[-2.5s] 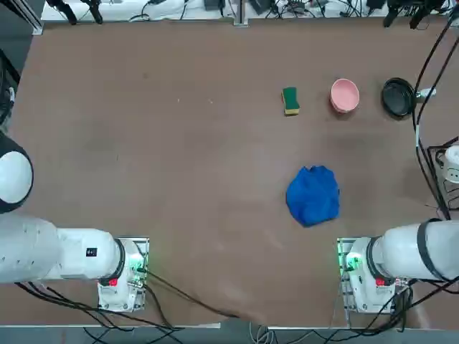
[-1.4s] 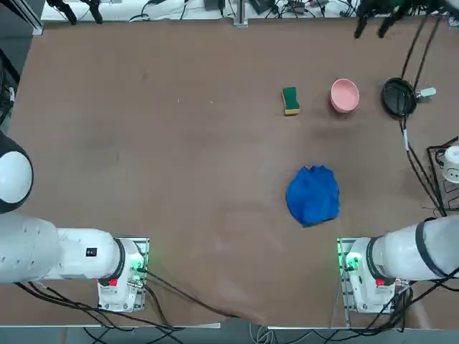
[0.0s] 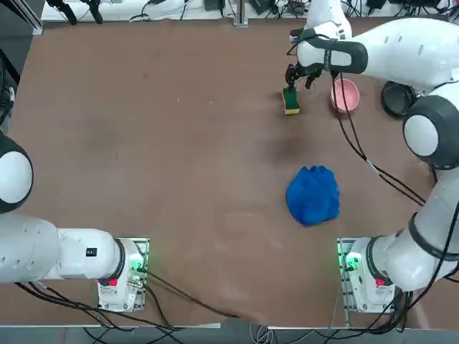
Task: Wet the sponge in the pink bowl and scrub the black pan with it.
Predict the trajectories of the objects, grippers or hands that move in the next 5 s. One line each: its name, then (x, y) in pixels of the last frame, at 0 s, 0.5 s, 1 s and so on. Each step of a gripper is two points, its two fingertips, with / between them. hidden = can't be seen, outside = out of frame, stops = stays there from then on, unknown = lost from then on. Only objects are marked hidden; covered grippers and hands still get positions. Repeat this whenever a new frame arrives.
green and yellow sponge: (290, 101) (290, 101) (290, 101) (290, 101) (290, 101) (297, 91) (323, 71) (340, 70) (353, 76) (351, 84) (347, 93)
right gripper: (290, 89)/(308, 88) (283, 95)/(301, 92) (283, 100)/(299, 97) (282, 101)/(298, 99) (284, 101)/(295, 100) (293, 91)/(301, 90) (319, 71)/(327, 71) (336, 69)/(344, 70) (348, 75)/(356, 75) (347, 83)/(355, 83) (342, 91)/(350, 92)

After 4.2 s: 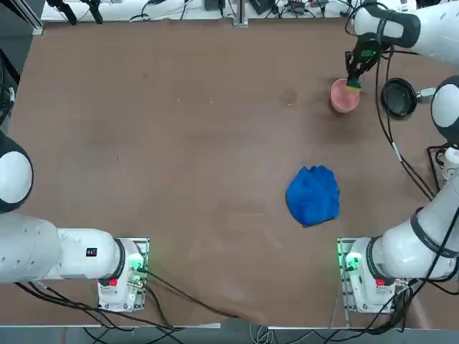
green and yellow sponge: (354, 79) (349, 90) (345, 96) (352, 90) (359, 84) (372, 78) (394, 85) (399, 95) (404, 101) (406, 97) (401, 91)
right gripper: (350, 77)/(358, 78) (344, 88)/(352, 89) (341, 94)/(349, 95) (347, 88)/(355, 88) (354, 82)/(362, 82) (367, 77)/(375, 77) (389, 84)/(397, 84) (394, 94)/(402, 93) (399, 100)/(407, 99) (401, 96)/(410, 95) (396, 89)/(405, 88)

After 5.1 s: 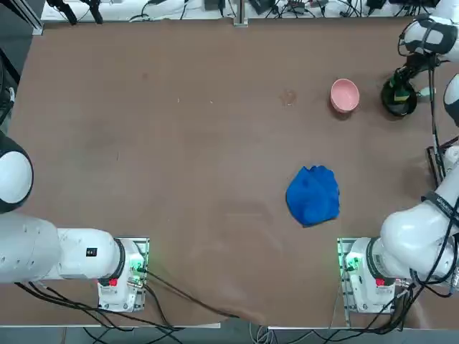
green and yellow sponge: (399, 90) (394, 95) (399, 102) (405, 101) (407, 97) (395, 92) (393, 100) (401, 100) (409, 101) (405, 96) (398, 89)
right gripper: (394, 88)/(403, 87) (389, 94)/(398, 93) (394, 101)/(403, 100) (400, 100)/(409, 98) (402, 96)/(411, 94) (391, 92)/(399, 90) (389, 98)/(397, 97) (396, 99)/(405, 97) (404, 99)/(413, 97) (400, 95)/(408, 92) (394, 88)/(402, 86)

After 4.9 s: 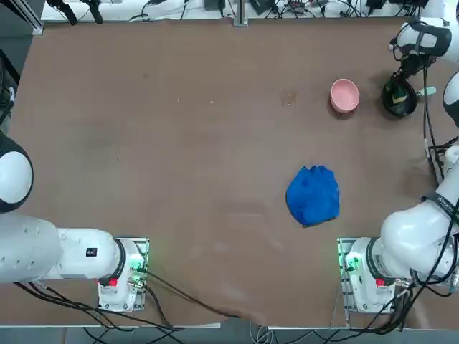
green and yellow sponge: (397, 91) (403, 82) (379, 73) (355, 64) (325, 64) (296, 75) (292, 87) (293, 95) stops
right gripper: (392, 90)/(401, 88) (399, 81)/(407, 78) (375, 73)/(383, 70) (351, 64)/(358, 62) (320, 63)/(328, 62) (292, 74)/(300, 73) (288, 85)/(296, 85) (288, 94)/(296, 93) (287, 96)/(295, 95) (285, 97)/(297, 96) (293, 83)/(309, 80)

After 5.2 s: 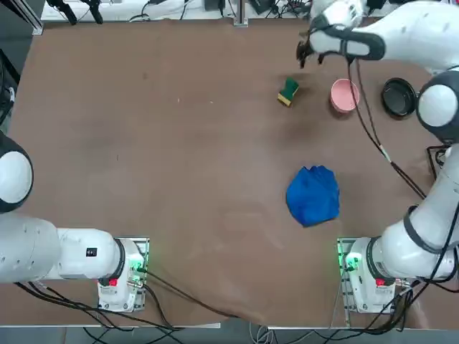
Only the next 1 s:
right gripper: (302, 67)/(320, 64) (327, 50)/(347, 48) (353, 32)/(374, 31)

